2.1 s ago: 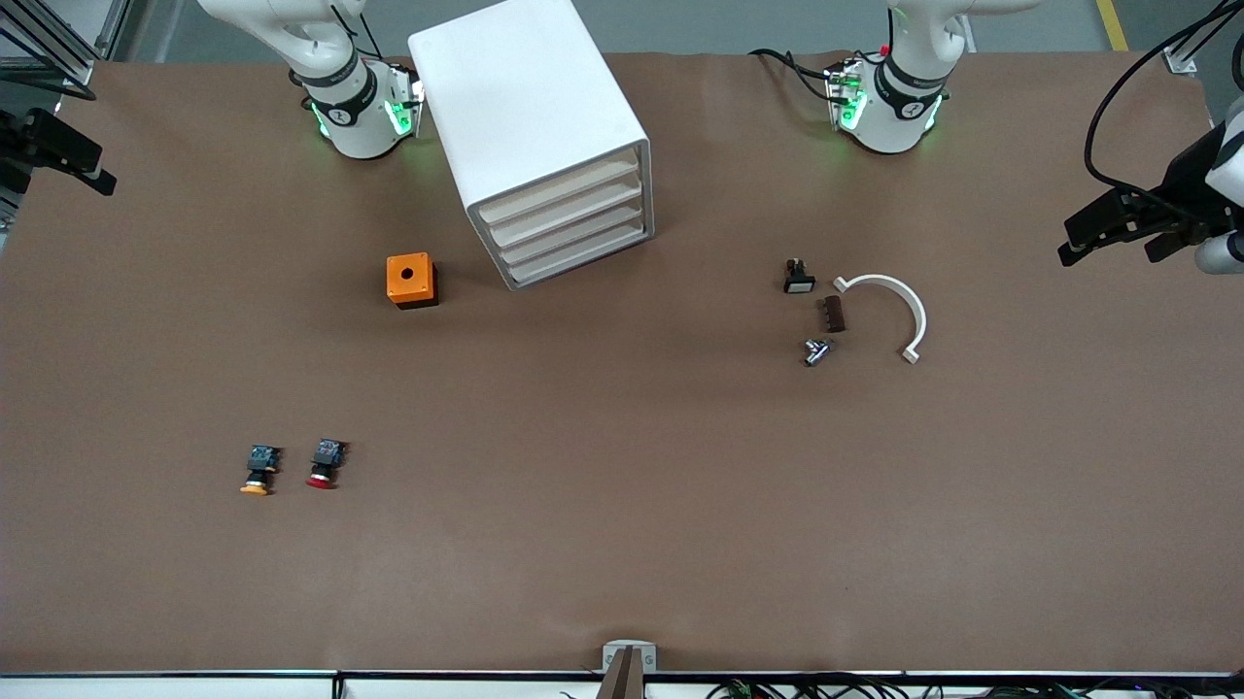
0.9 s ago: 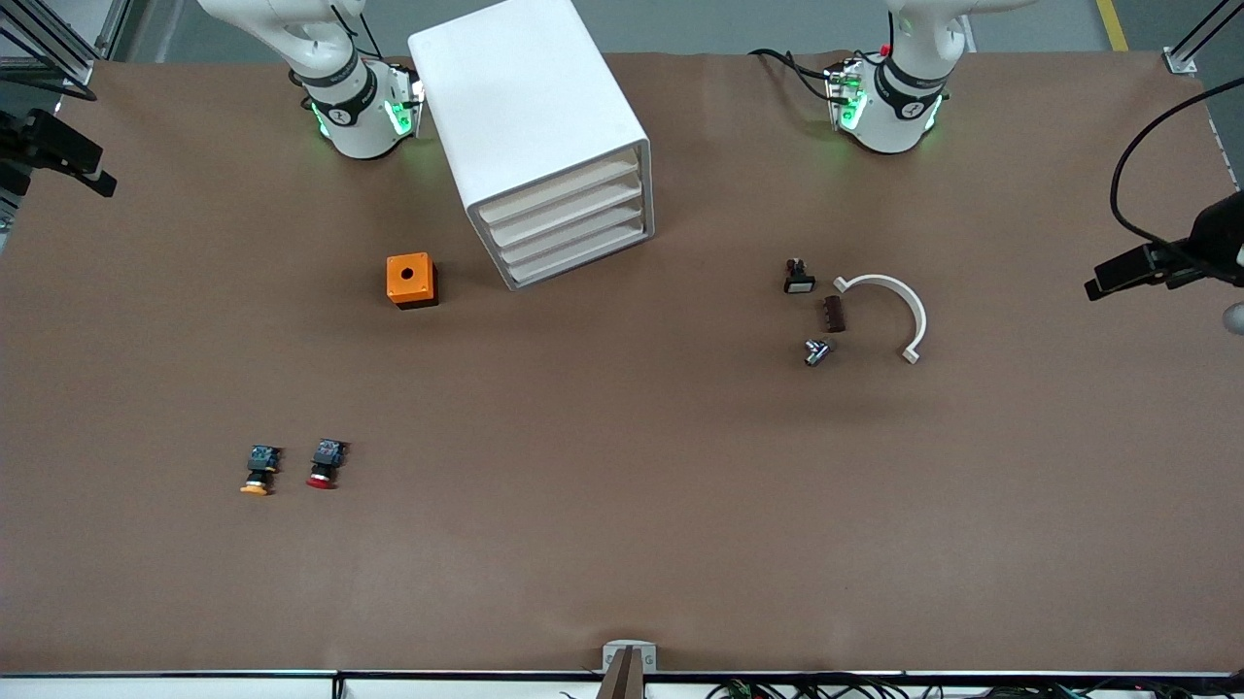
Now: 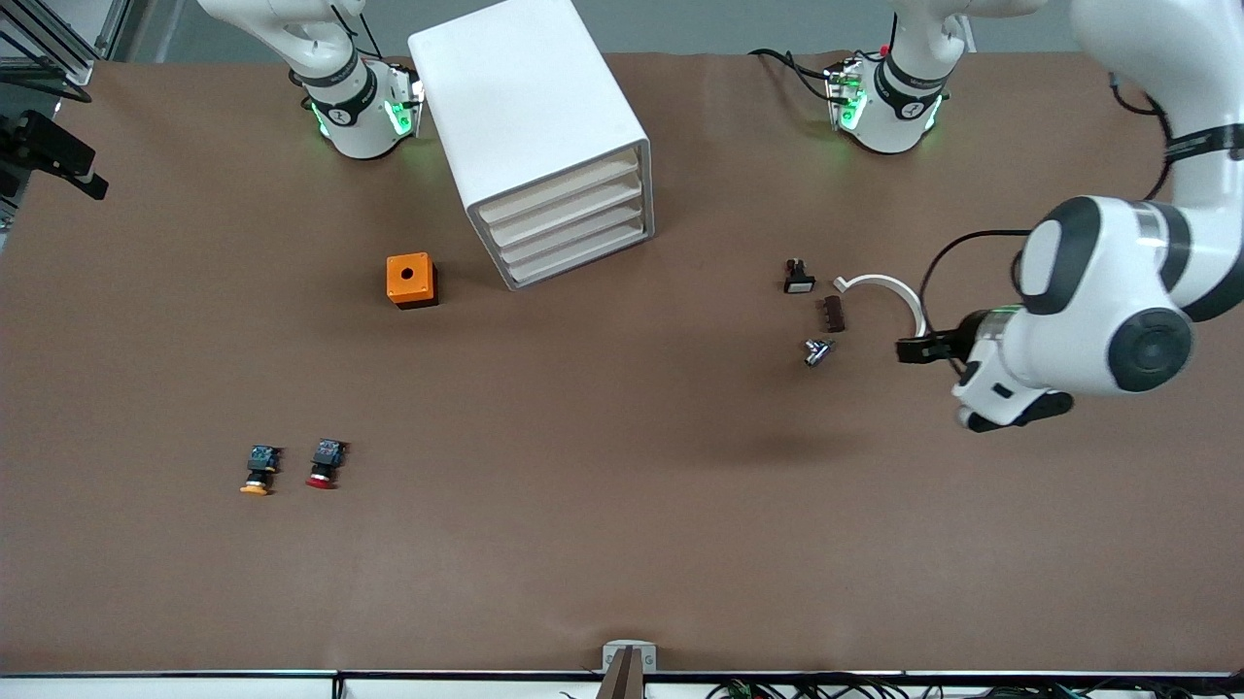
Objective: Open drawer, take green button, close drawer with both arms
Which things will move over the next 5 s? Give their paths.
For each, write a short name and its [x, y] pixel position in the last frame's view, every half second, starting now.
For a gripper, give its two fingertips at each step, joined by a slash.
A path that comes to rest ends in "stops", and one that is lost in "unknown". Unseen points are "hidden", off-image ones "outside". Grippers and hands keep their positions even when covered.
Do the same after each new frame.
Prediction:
white drawer: [550, 190] [550, 190] [550, 190] [550, 190] [550, 190] [550, 190] [550, 191] [552, 194] [567, 225] [584, 257] [587, 262]
green push button: hidden hidden hidden hidden hidden hidden hidden hidden [607, 231] [627, 261] [628, 266]
robot's left gripper: [899, 346]/[959, 331] [771, 333]/[810, 289] [706, 312]/[722, 261] [665, 294]/[668, 253] [630, 259]/[630, 223] [619, 229]/[618, 204] [616, 208]/[615, 198] [617, 210]/[617, 206] [629, 243]/[629, 238] [650, 276]/[650, 271] [654, 299]/[653, 273]
robot's right gripper: [18, 189]/[101, 192] [18, 184]/[101, 186] [13, 175]/[97, 177] [13, 175]/[98, 177] [13, 175]/[97, 177] [12, 175]/[96, 177] [9, 175]/[95, 177] [11, 176]/[95, 178] [45, 212]/[124, 214] [98, 278]/[168, 286] [191, 266]/[255, 288]

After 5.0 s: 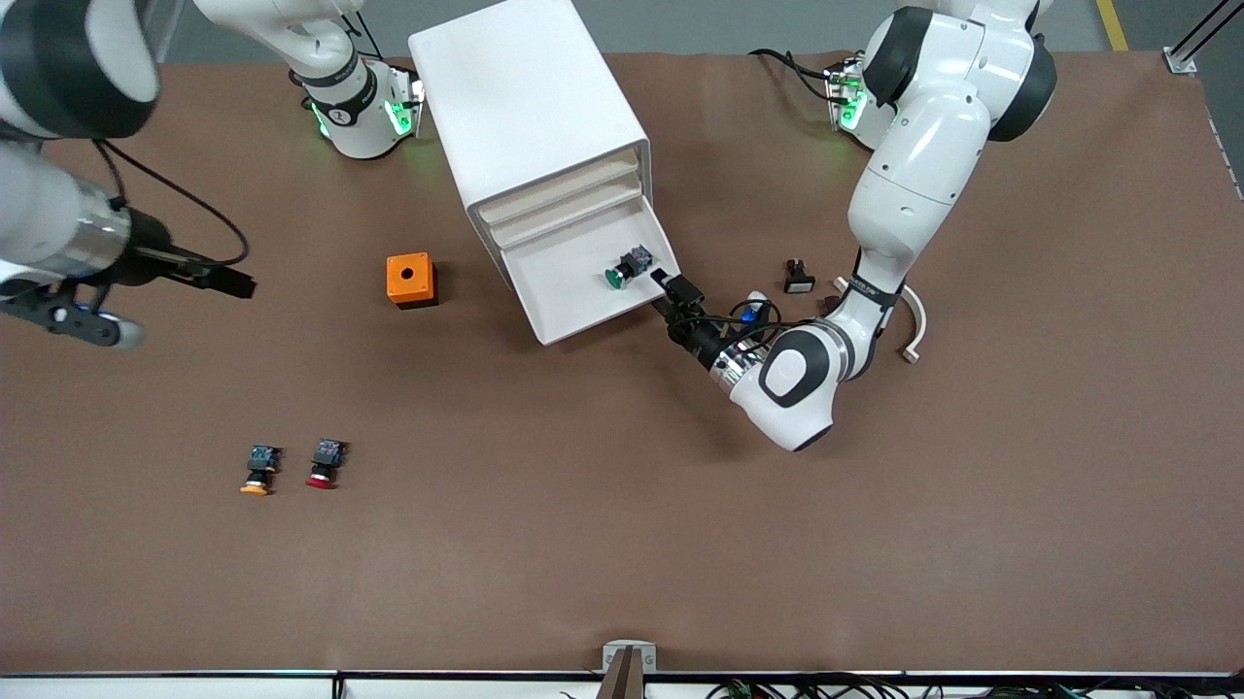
green push button: [628, 266] [628, 266] [628, 266] [628, 266] [628, 266] [629, 265] [631, 264] [589, 298] [518, 354] [447, 410] [414, 440]
robot's left gripper: [654, 299]/[653, 273] [661, 342]/[680, 298] [698, 374]/[733, 334] [712, 419]/[751, 383] [716, 436]/[760, 402] [702, 428]/[748, 396] [700, 425]/[747, 393] [699, 424]/[746, 392] [698, 422]/[745, 391] [668, 409]/[714, 383] [620, 364]/[668, 345]
robot's right gripper: [187, 267]/[252, 289] [378, 240]/[435, 270] [492, 232]/[543, 263] [564, 241]/[610, 269] [599, 243]/[640, 273] [612, 243]/[649, 275] [615, 243]/[649, 274] [626, 258]/[642, 273] [578, 286]/[599, 300] [452, 389]/[476, 397] [406, 435]/[429, 440]

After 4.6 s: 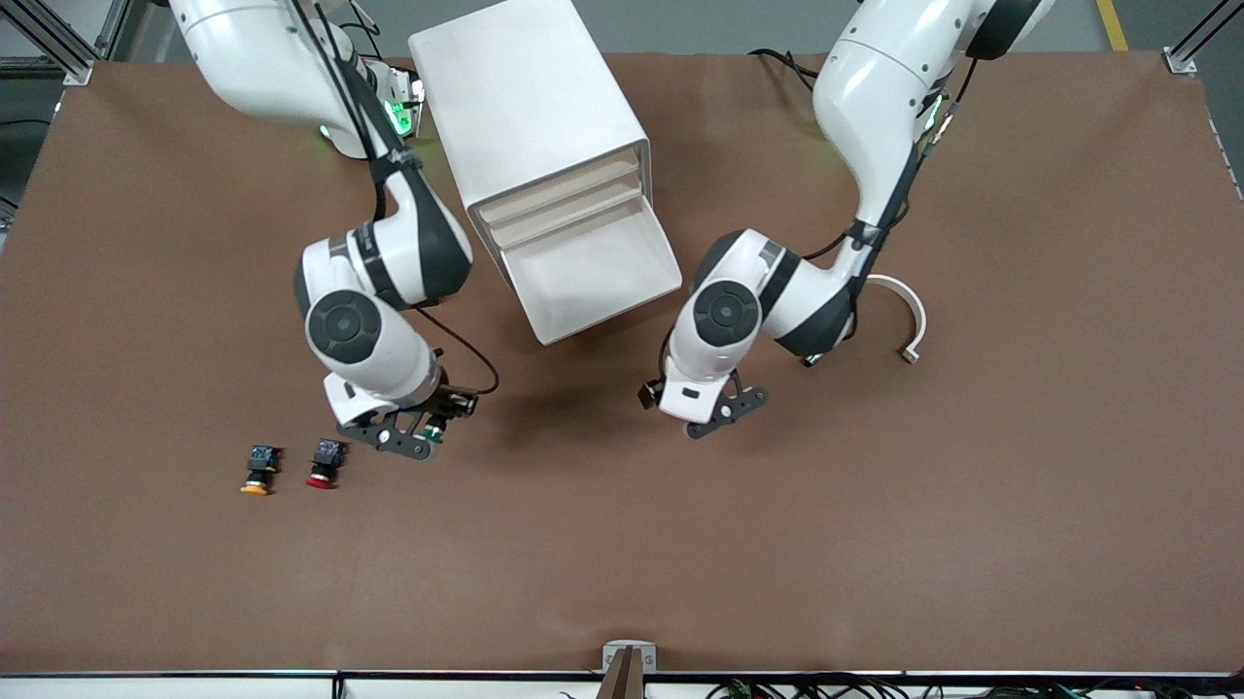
white drawer: [587, 262] [582, 254] [575, 243] [561, 213] [550, 190] stops
green push button: [433, 421] [410, 444] [388, 464] stops
robot's left gripper: [657, 401]/[704, 376] [613, 356]/[661, 337] [583, 316]/[630, 299] [561, 281]/[606, 262] [549, 264]/[591, 241] [549, 264]/[591, 240] [563, 299]/[606, 272] [686, 319]/[739, 288] [892, 295]/[951, 270] [1010, 279]/[1079, 267] [1046, 266]/[1117, 256]
robot's right gripper: [437, 400]/[460, 408] [403, 441]/[427, 445] [379, 453]/[402, 456] [379, 450]/[401, 452] [370, 449]/[402, 451] [346, 449]/[400, 452] [260, 422]/[320, 424] [135, 371]/[202, 375] [83, 325]/[158, 329] [59, 296]/[137, 301] [24, 287]/[108, 293]

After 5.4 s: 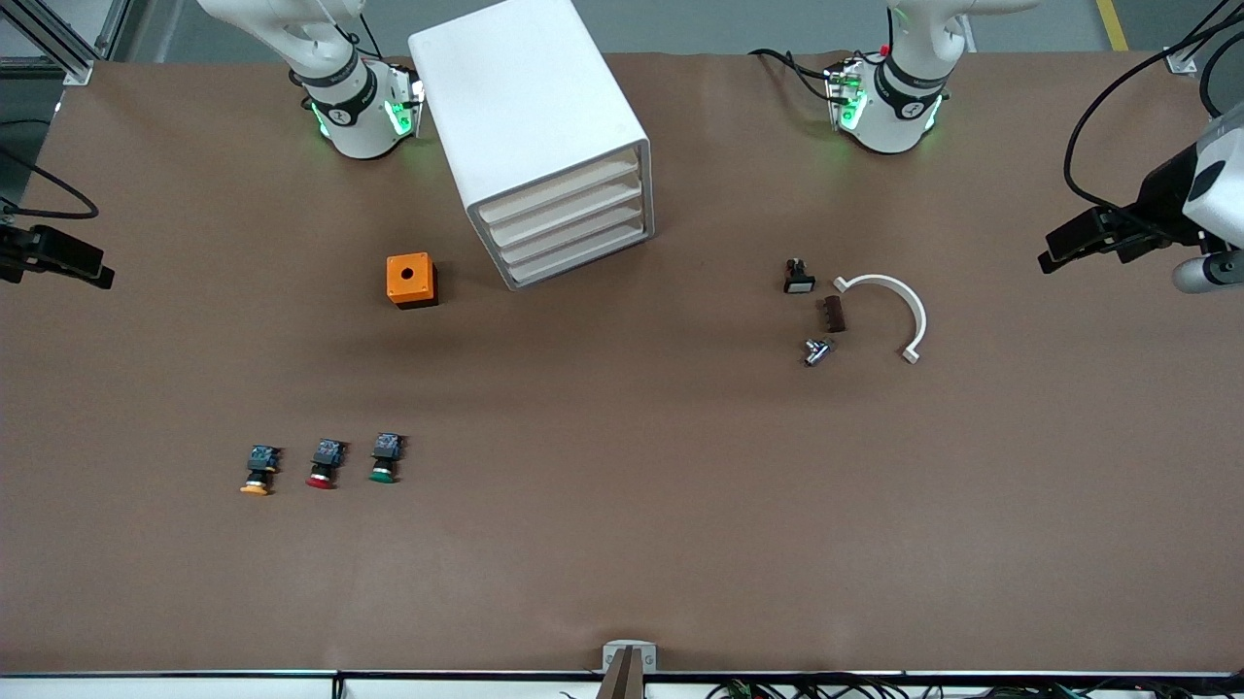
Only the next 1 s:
robot's left gripper: [1045, 267]/[1117, 257] [1063, 265]/[1139, 258] [1073, 262]/[1151, 256]
robot's right gripper: [24, 273]/[107, 279] outside/[83, 214] [22, 205]/[104, 208]

